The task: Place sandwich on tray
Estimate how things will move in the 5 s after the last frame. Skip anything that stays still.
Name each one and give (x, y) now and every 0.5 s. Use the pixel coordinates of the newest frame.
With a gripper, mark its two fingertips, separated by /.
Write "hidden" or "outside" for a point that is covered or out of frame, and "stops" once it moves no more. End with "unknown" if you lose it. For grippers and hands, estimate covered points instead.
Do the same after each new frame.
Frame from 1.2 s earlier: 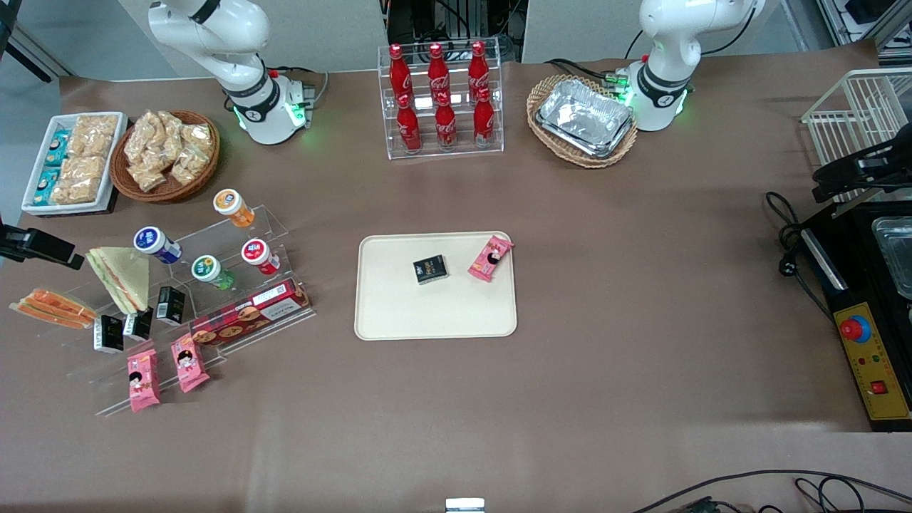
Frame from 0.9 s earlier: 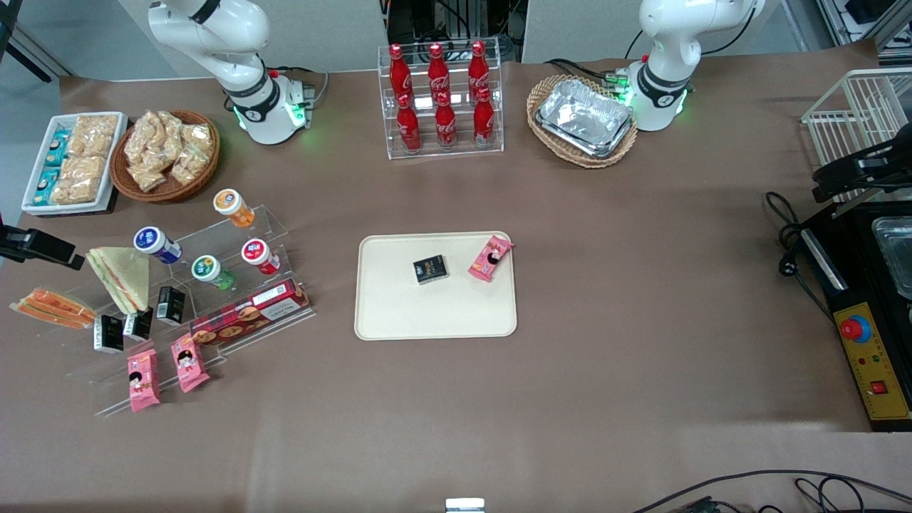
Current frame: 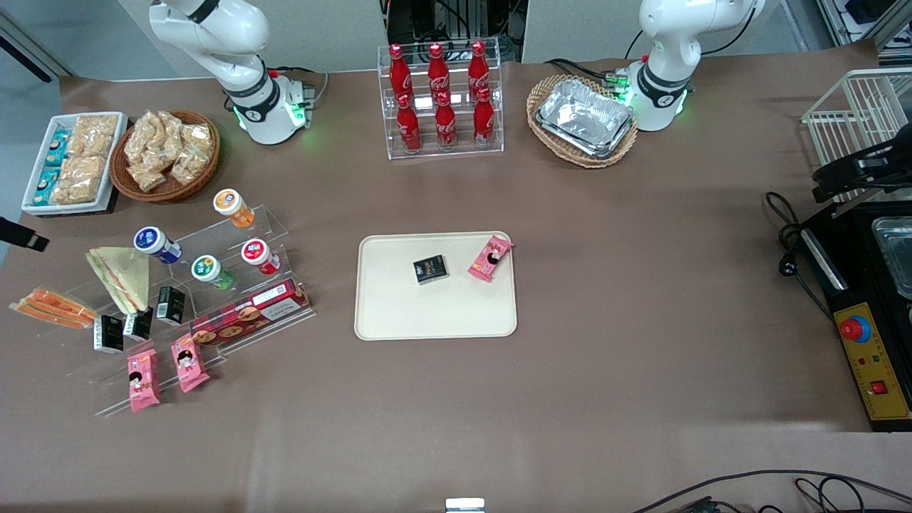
gripper: (1, 233)/(47, 247) outside/(22, 240) outside outside (4, 274)/outside (12, 259)/outside (27, 273)/(11, 315) (34, 279)/(15, 321) (45, 286)/(24, 327) (60, 289)/(44, 328) (57, 301)/(51, 319)

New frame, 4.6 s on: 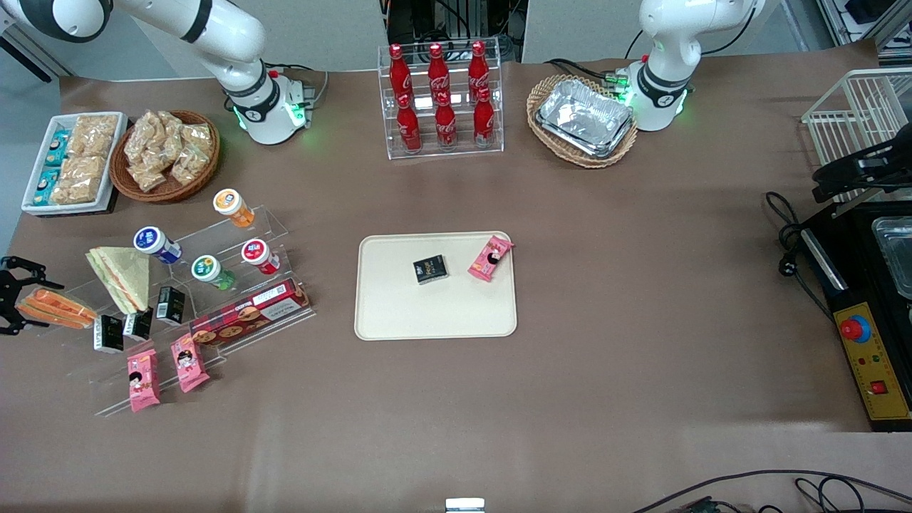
orange-filled wrapped sandwich: (54, 308) (52, 307) (51, 308) (79, 314) (173, 321) (288, 320) (371, 317) (412, 316) (426, 316) stops
gripper: (60, 291)/(46, 327) (55, 301)/(49, 319) (32, 297)/(31, 308) (67, 313)/(70, 321) (178, 316)/(182, 325) (309, 313)/(314, 322) (384, 316)/(388, 326) (430, 307)/(433, 316) (436, 310)/(440, 320) (427, 307)/(438, 338) (364, 314)/(385, 349)

